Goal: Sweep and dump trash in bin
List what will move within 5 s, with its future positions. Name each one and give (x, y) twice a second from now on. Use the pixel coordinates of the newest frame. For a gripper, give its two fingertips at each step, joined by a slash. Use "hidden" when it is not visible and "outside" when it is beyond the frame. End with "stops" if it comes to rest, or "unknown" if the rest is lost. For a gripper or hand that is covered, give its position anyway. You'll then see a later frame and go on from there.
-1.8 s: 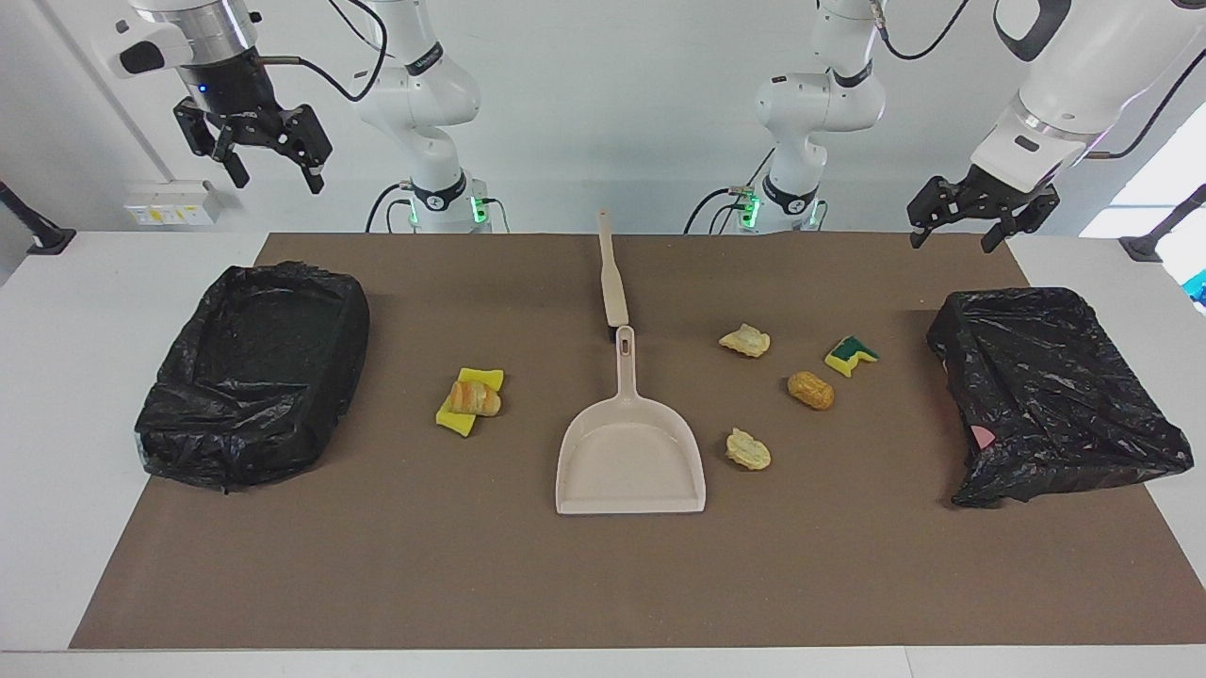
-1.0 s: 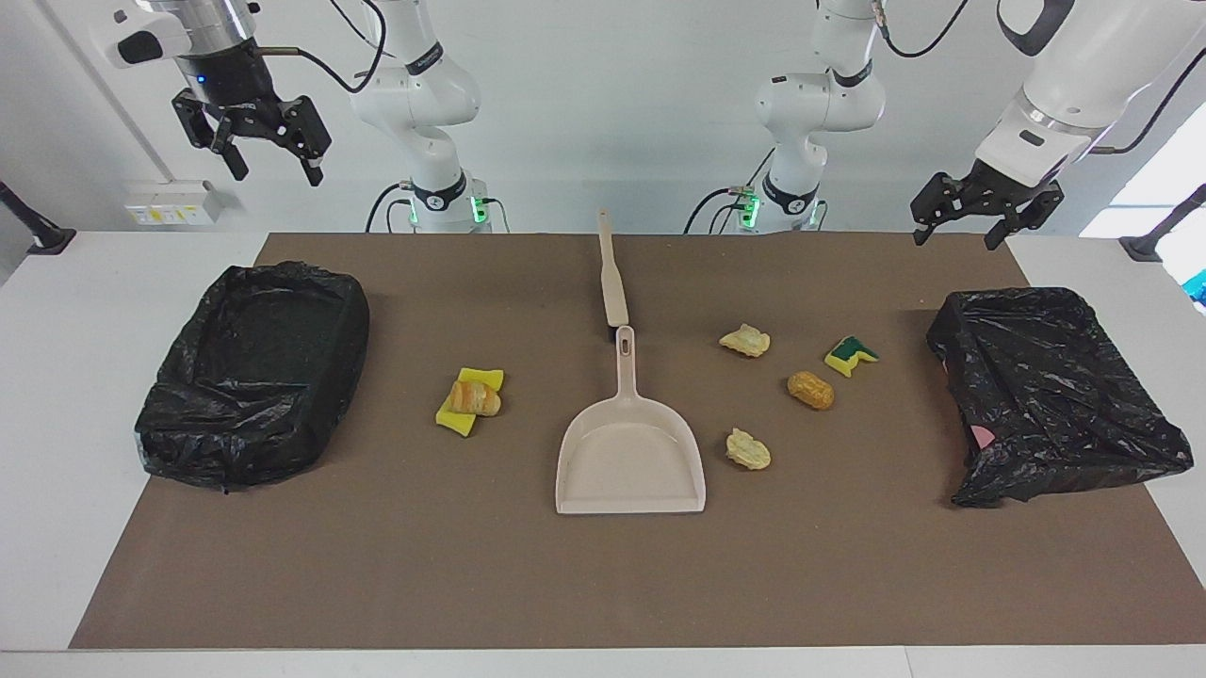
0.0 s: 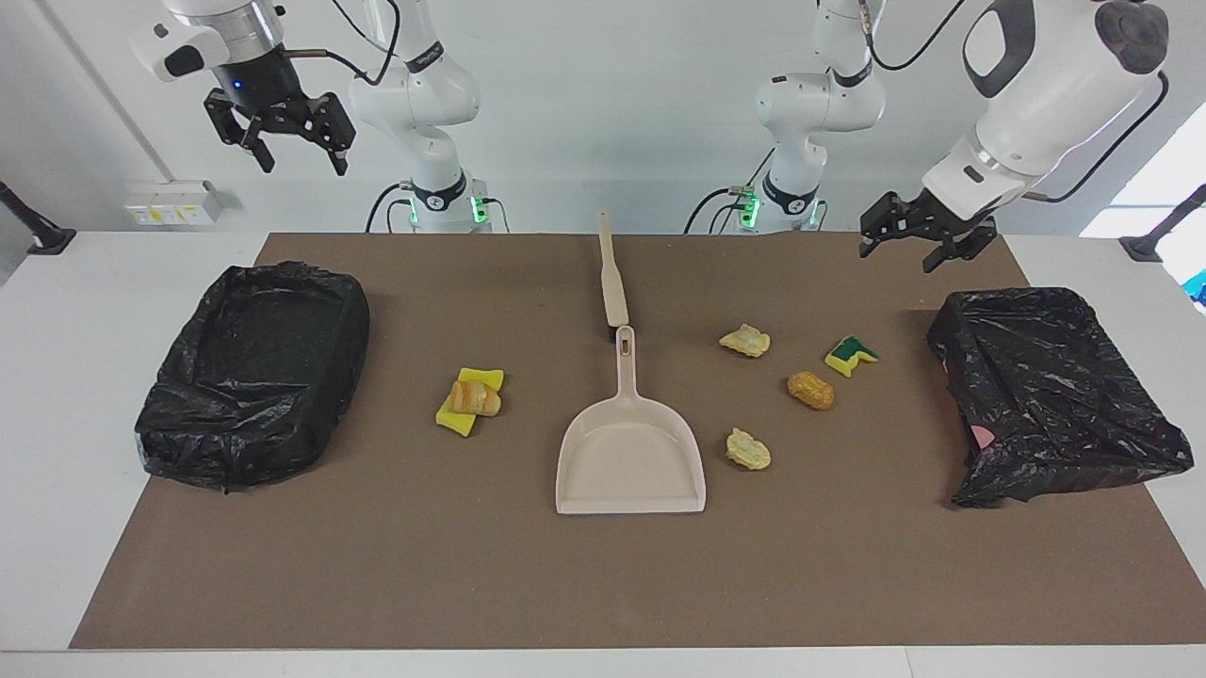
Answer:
beige hand brush: (612, 277) (612, 277) (612, 277) (612, 277) (612, 277) (610, 282) (622, 282) (679, 292) (768, 311) (866, 333) (883, 330)
robot's left gripper: (861, 254)/(920, 268) (743, 268)/(795, 284) (653, 263)/(701, 275) (594, 241)/(639, 249) (584, 241)/(628, 245) (591, 250)/(616, 252) (607, 250)/(620, 250) (659, 248)/(672, 246) (739, 274)/(753, 269) (827, 290)/(841, 283) (855, 290)/(868, 285)
robot's right gripper: (272, 171)/(340, 174) (310, 251)/(375, 251) (321, 266)/(383, 267) (322, 267)/(384, 268) (323, 267)/(384, 268) (323, 267)/(384, 267) (323, 267)/(384, 267) (345, 268)/(407, 267) (460, 310)/(519, 316) (573, 356)/(628, 360) (597, 368)/(648, 367)

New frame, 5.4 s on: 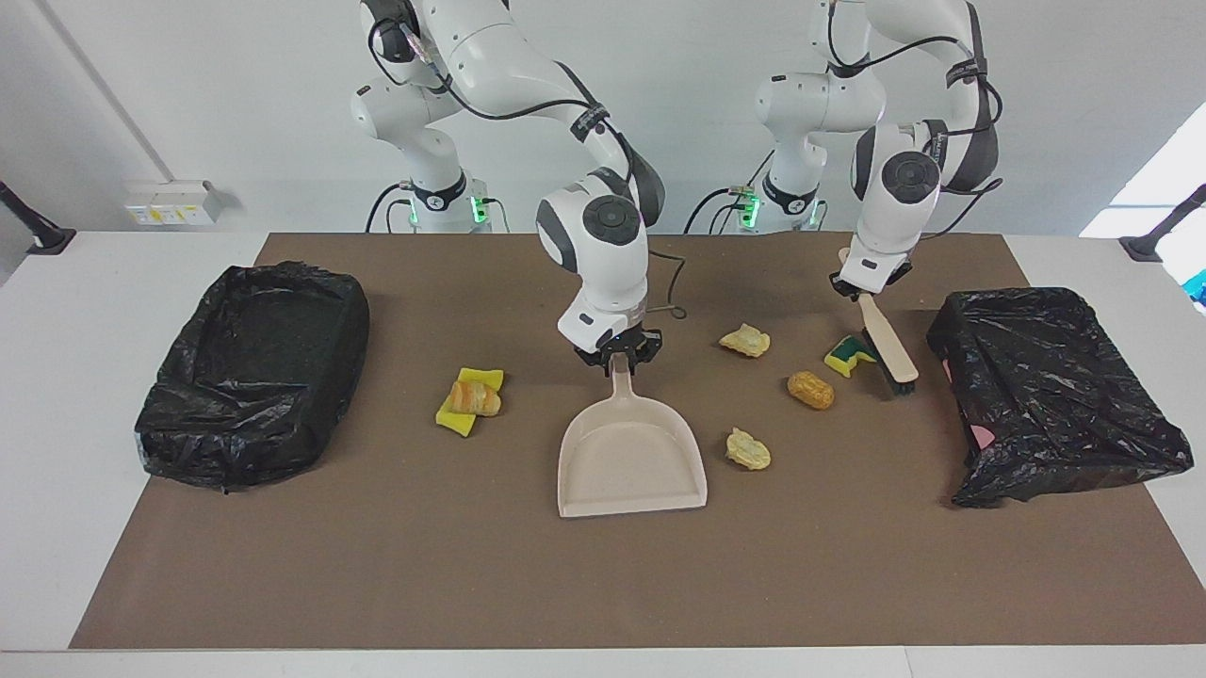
beige hand brush: (882, 335) (827, 350) (787, 345) (813, 345) (812, 347) (755, 352) (699, 341) (690, 348) (748, 389) (784, 427) (734, 405)
beige dustpan: (629, 446) (624, 454) (613, 393) (617, 357) (626, 347) stops
green and yellow sponge: (850, 354) (806, 363) (758, 358) (778, 361) (779, 363) (742, 363) (674, 356) (661, 368) (695, 399) (699, 399) (683, 374)
brown bread roll: (810, 390) (799, 390) (752, 386) (750, 386) (749, 386) (731, 382) (657, 375) (610, 360) stops
pale croissant piece: (746, 341) (746, 341) (727, 335) (727, 335) (727, 335) (725, 333) (697, 325) stops
pale oval pastry: (748, 448) (748, 448) (748, 448) (748, 448) (748, 448) (748, 448) (748, 448) (748, 448) (748, 448) (747, 447) (706, 409)
robot's left gripper: (854, 298)/(867, 295) (805, 313)/(818, 312) (761, 308)/(775, 308) (790, 305)/(803, 304) (791, 311)/(804, 309) (737, 316)/(750, 315) (675, 300)/(688, 301) (664, 294)/(678, 295) (734, 346)/(748, 347) (786, 381)/(800, 384) (753, 362)/(766, 368)
robot's right gripper: (607, 374)/(630, 373) (584, 381)/(601, 375) (536, 348)/(546, 334) (536, 336)/(541, 322) (558, 325)/(563, 312) stops

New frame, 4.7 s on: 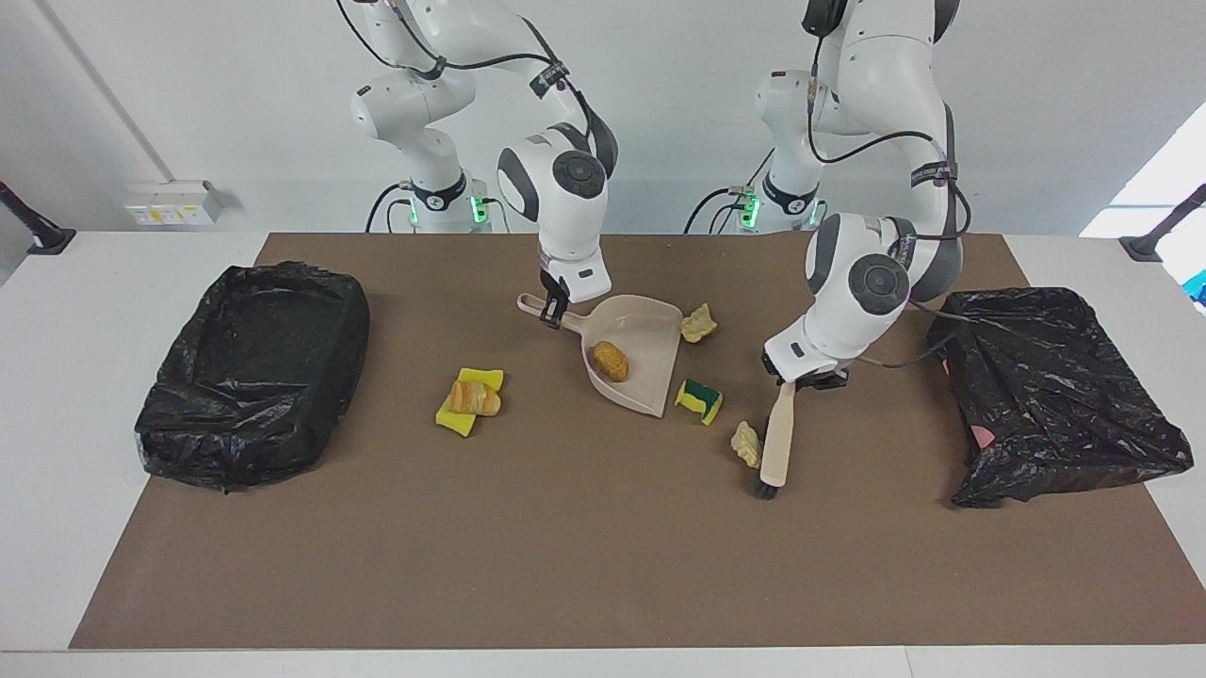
beige hand brush: (778, 433) (705, 386) (706, 350) (710, 319) (730, 312) (726, 306) (679, 299) (679, 301) (710, 307) (701, 293) (661, 277)
beige dustpan: (624, 347) (624, 347) (621, 347) (615, 344) (614, 340) (614, 337) (614, 337) (614, 337) (595, 338) (528, 334) (357, 312)
green and yellow sponge: (699, 399) (672, 357) (657, 338) (639, 318) (635, 313) (632, 311) (628, 311) (622, 311) (606, 311) (549, 304) (394, 282)
brown bread roll: (609, 360) (609, 360) (608, 360) (607, 358) (607, 356) (607, 354) (606, 355) (605, 356) (587, 357) (520, 351) (328, 326)
pale croissant piece: (697, 324) (697, 324) (697, 324) (700, 325) (713, 322) (704, 319) (657, 322) (643, 324) (636, 321) (579, 318) (409, 301)
pale oval pastry: (746, 444) (678, 386) (656, 365) (641, 346) (640, 341) (639, 339) (636, 339) (631, 339) (615, 340) (552, 336) (370, 314)
robot's left gripper: (780, 382)/(794, 387) (727, 339)/(739, 346) (710, 294)/(722, 300) (702, 268)/(716, 269) (720, 258)/(732, 257) (712, 269)/(725, 268) (650, 259)/(662, 260) (648, 263)/(660, 264) (699, 272)/(711, 271) (679, 255)/(691, 254) (643, 243)/(655, 242)
robot's right gripper: (554, 327)/(560, 314) (553, 327)/(559, 314) (553, 327)/(559, 314) (547, 333)/(550, 320) (543, 342)/(543, 328) (543, 342)/(543, 328) (543, 342)/(543, 328) (543, 342)/(543, 328) (531, 347)/(532, 333) (453, 328)/(457, 313) (263, 282)/(276, 268)

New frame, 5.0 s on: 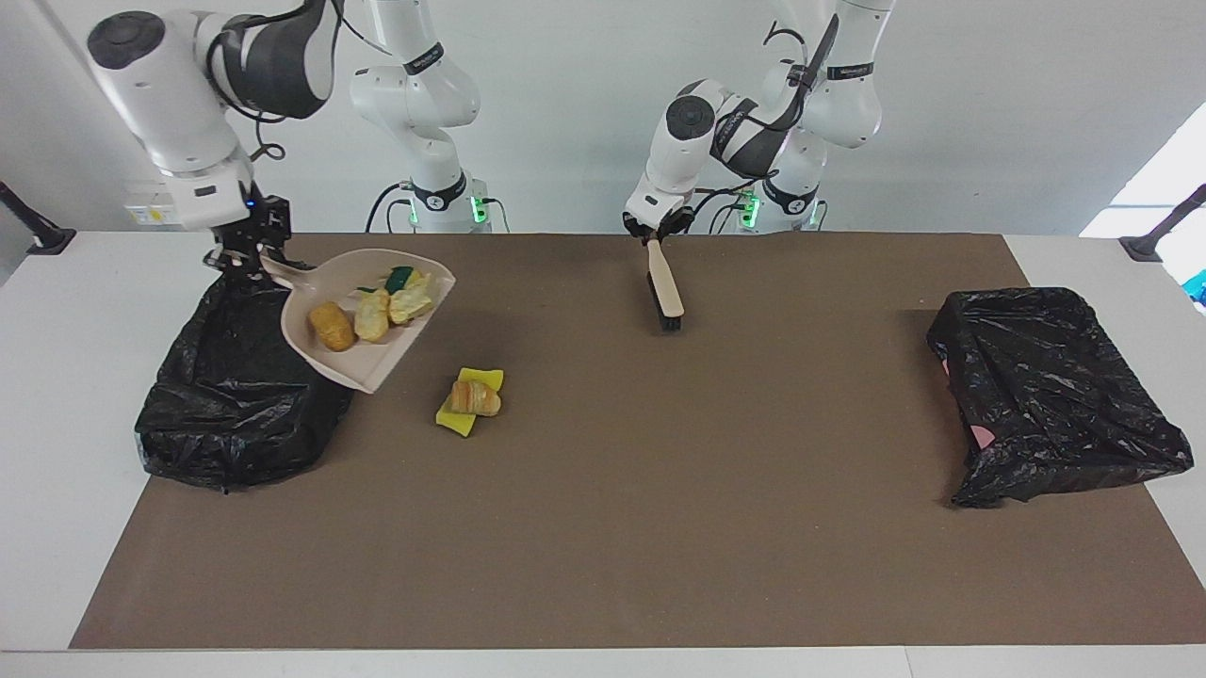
beige dustpan: (358, 313) (247, 301) (204, 302) (191, 308) (179, 306) (166, 302) (162, 297) (168, 288) stops
green and yellow sponge: (396, 283) (282, 276) (241, 280) (234, 288) (224, 289) (213, 289) (226, 288) (264, 286) (283, 290) stops
brown bread roll: (330, 326) (217, 310) (198, 312) (261, 332) (270, 340) stops
pale croissant piece: (411, 301) (306, 292) (308, 331) (313, 341) stops
pale oval pastry: (371, 315) (264, 305) (242, 309) hidden hidden (222, 356) stops
robot's left gripper: (643, 243)/(655, 242) (638, 246)/(655, 245) (640, 264)/(683, 258) (703, 303)/(750, 299) (808, 304)/(863, 307) (899, 258)/(962, 262) (922, 248)/(988, 254) stops
robot's right gripper: (265, 283)/(279, 268) (136, 251)/(152, 238) (92, 252)/(108, 239) (83, 261)/(96, 247) (71, 264)/(81, 249) (60, 263)/(68, 249) (68, 259)/(69, 244) (71, 261)/(69, 244) (66, 260)/(64, 243) stops

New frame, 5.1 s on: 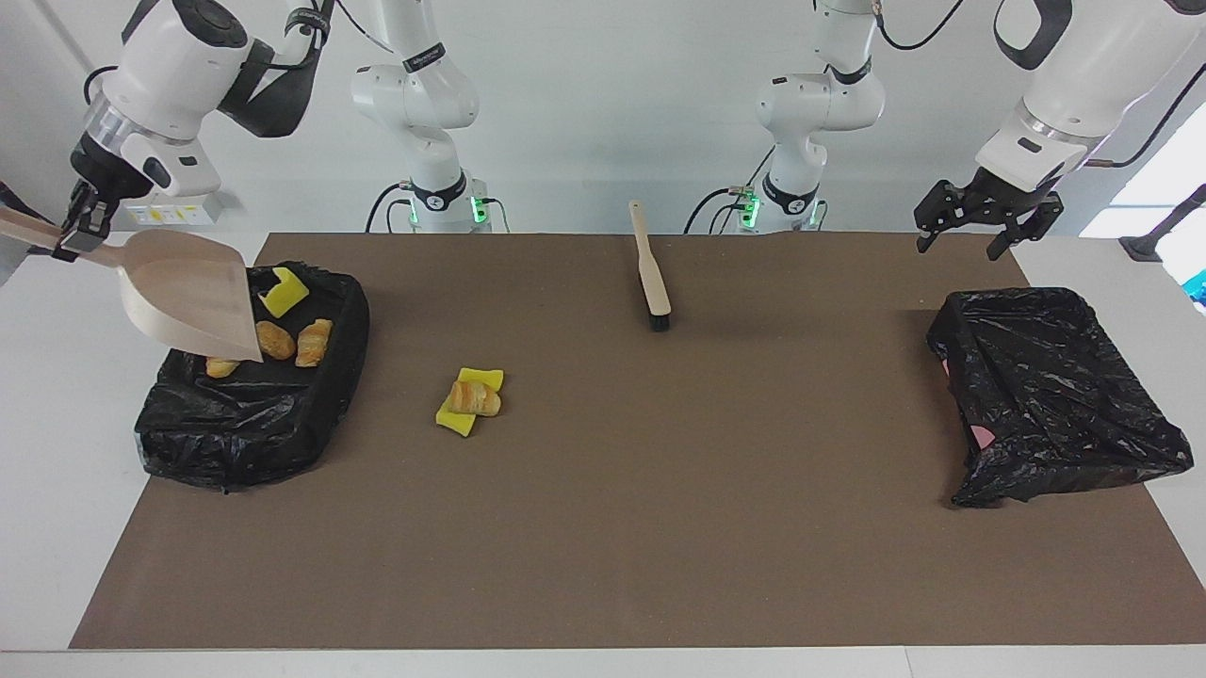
beige dustpan: (171, 290) (184, 290) (210, 292) (263, 316) (396, 341) (506, 375) (590, 417) (660, 457) (675, 461) stops
robot's left gripper: (925, 248)/(990, 254) (925, 248)/(990, 254) (925, 248)/(990, 254) (925, 248)/(990, 254) (925, 248)/(990, 254) (925, 248)/(990, 254) (925, 248)/(990, 254) (928, 248)/(994, 254) (929, 248)/(994, 254) (928, 258)/(994, 262) (846, 309)/(909, 312)
robot's right gripper: (62, 256)/(65, 240) (71, 258)/(75, 242) (93, 257)/(104, 243) (158, 261)/(176, 250) (343, 270)/(363, 262) (474, 300)/(493, 296) (577, 336)/(596, 335) (650, 386)/(668, 385) (656, 378)/(694, 376) (636, 307)/(688, 303) (630, 250)/(675, 242)

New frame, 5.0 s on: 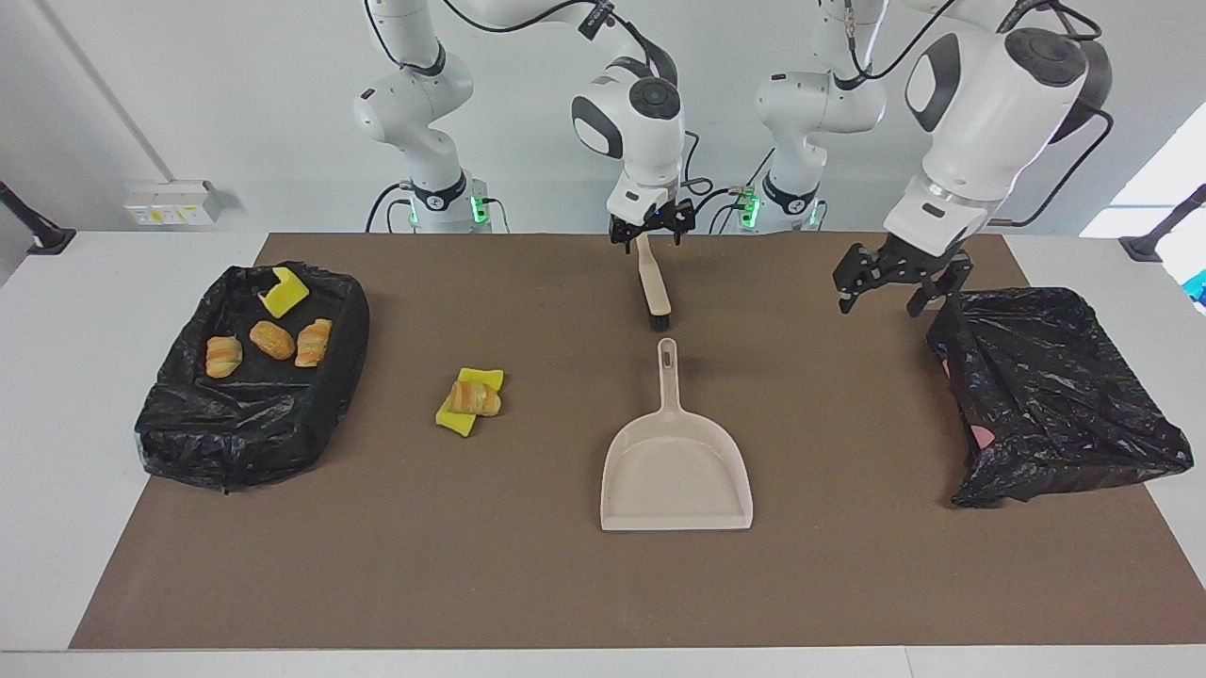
beige hand brush: (652, 277) (652, 277) (651, 277) (640, 277) (570, 282) (452, 324) (392, 355) (418, 364) (458, 362) (527, 345) (594, 322)
beige dustpan: (675, 461) (675, 461) (675, 461) (675, 462) (683, 472) (710, 458) (722, 434) (700, 396) (663, 373) (637, 362) (627, 356)
yellow sponge: (469, 401) (469, 401) (469, 401) (469, 401) (469, 401) (469, 401) (469, 401) (470, 401) (492, 393) (557, 371) (622, 354)
striped golden croissant: (475, 397) (475, 397) (475, 397) (475, 397) (475, 397) (475, 397) (475, 397) (477, 397) (499, 388) (573, 364) (635, 345)
robot's left gripper: (847, 308)/(910, 311) (715, 353)/(774, 356) (649, 377)/(702, 380) (641, 375)/(684, 377) (669, 386)/(687, 387) (716, 385)/(735, 388) (775, 347)/(792, 357) (788, 341)/(798, 356) (731, 338)/(735, 352) (712, 335)/(716, 349) (704, 335)/(706, 349)
robot's right gripper: (630, 251)/(675, 243) (619, 235)/(660, 226) (628, 239)/(648, 235) (625, 241)/(637, 239) (547, 236)/(560, 234) (414, 262)/(429, 261) (385, 310)/(400, 310) (410, 311)/(424, 311) (445, 311)/(458, 310) (520, 307)/(532, 304) (585, 275)/(597, 272)

